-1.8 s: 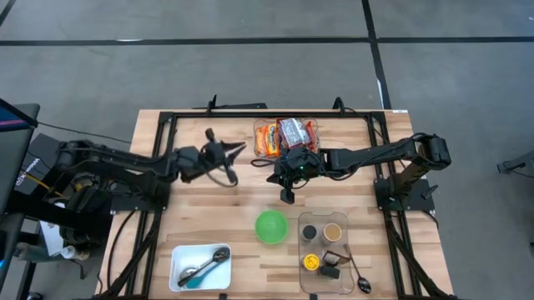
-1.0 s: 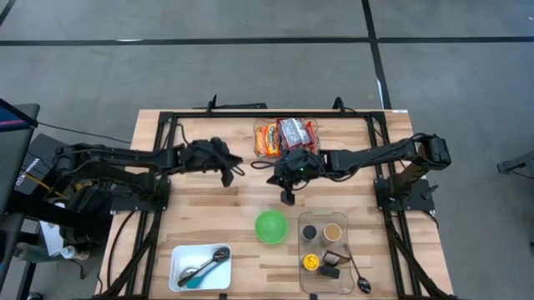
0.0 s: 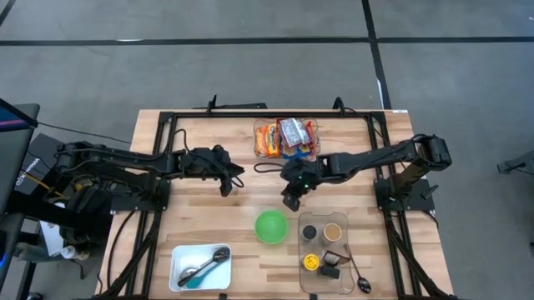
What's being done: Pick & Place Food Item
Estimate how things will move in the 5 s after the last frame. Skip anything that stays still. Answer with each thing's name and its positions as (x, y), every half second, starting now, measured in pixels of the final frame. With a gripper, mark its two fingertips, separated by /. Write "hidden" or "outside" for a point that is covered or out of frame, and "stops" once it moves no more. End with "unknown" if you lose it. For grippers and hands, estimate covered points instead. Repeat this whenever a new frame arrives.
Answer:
robot's right gripper: (281, 194)/(281, 194) (312, 192)/(312, 192) (344, 204)/(344, 204) (351, 201)/(351, 201) (358, 208)/(358, 208) (367, 235)/(367, 235) (364, 259)/(364, 259) (370, 282)/(370, 282) (366, 284)/(366, 284) (364, 282)/(364, 282) (372, 287)/(372, 287)

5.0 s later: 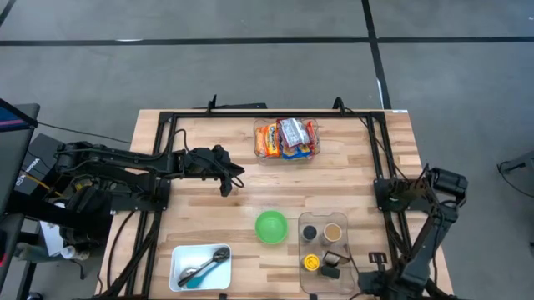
black spoon: (358, 271) (358, 271) (358, 271) (358, 271) (358, 270) (359, 265) (361, 258) (363, 251) (363, 240) stops
robot's right gripper: (372, 287)/(372, 287) (369, 288)/(369, 288) (363, 288)/(363, 288) (362, 285)/(362, 285) (363, 283)/(363, 283) (363, 283)/(363, 283) (361, 276)/(361, 276) (363, 266)/(363, 266) (366, 253)/(366, 253) stops

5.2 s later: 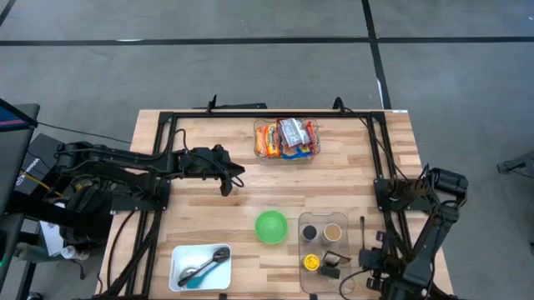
robot's right gripper: (367, 255)/(367, 255) (365, 242)/(365, 242) (365, 233)/(365, 233) (365, 235)/(365, 235) (370, 232)/(370, 232) (370, 232)/(370, 232) (370, 239)/(370, 239) (365, 236)/(365, 236) (365, 238)/(365, 238) (364, 239)/(366, 238) (359, 241)/(366, 240)

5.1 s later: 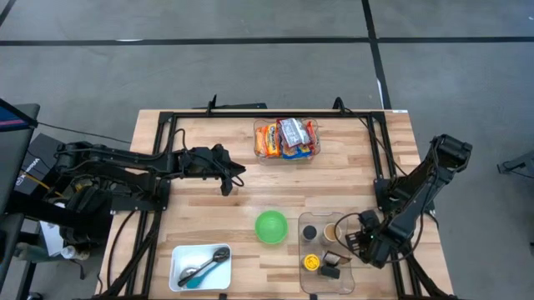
robot's right gripper: (359, 241)/(366, 239) (360, 239)/(366, 238) (361, 240)/(366, 238) (363, 239)/(368, 238) (365, 238)/(369, 237) (363, 237)/(366, 235) (360, 239)/(360, 239) (365, 243)/(365, 243) (368, 254)/(368, 254) stops

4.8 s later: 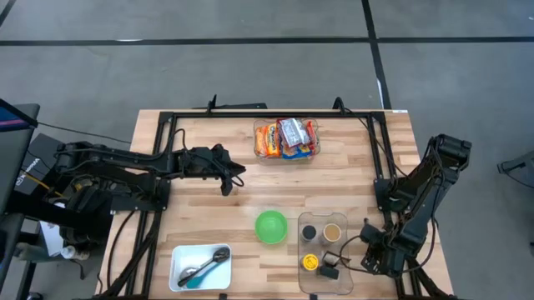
black spoon: (365, 242) (365, 242) (366, 239) (367, 237) (367, 229) (366, 225) stops
robot's right gripper: (371, 253)/(371, 253) (371, 252)/(371, 252) (370, 254)/(370, 254) (371, 248)/(371, 248) (369, 239)/(369, 239) (368, 230)/(368, 230) (364, 230)/(364, 230) (362, 244)/(362, 244) (361, 250)/(361, 250) (367, 234)/(367, 234) (369, 235)/(369, 235)

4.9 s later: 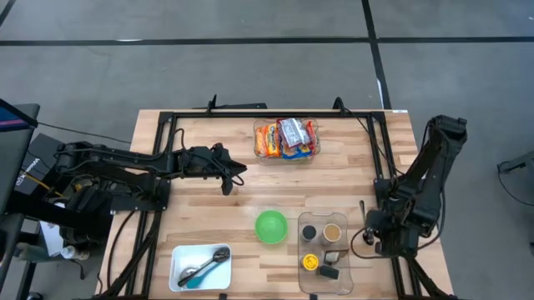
black spoon: (365, 224) (365, 224) (365, 224) (363, 219) (361, 212) (358, 205) stops
robot's right gripper: (369, 232)/(369, 232) (367, 233)/(367, 233) (367, 231)/(367, 231) (366, 230)/(366, 230) (362, 218)/(362, 218) (357, 209)/(357, 209) (354, 203)/(354, 203) (350, 201)/(350, 201) (348, 198)/(348, 198) (343, 198)/(343, 198) (349, 198)/(349, 198)

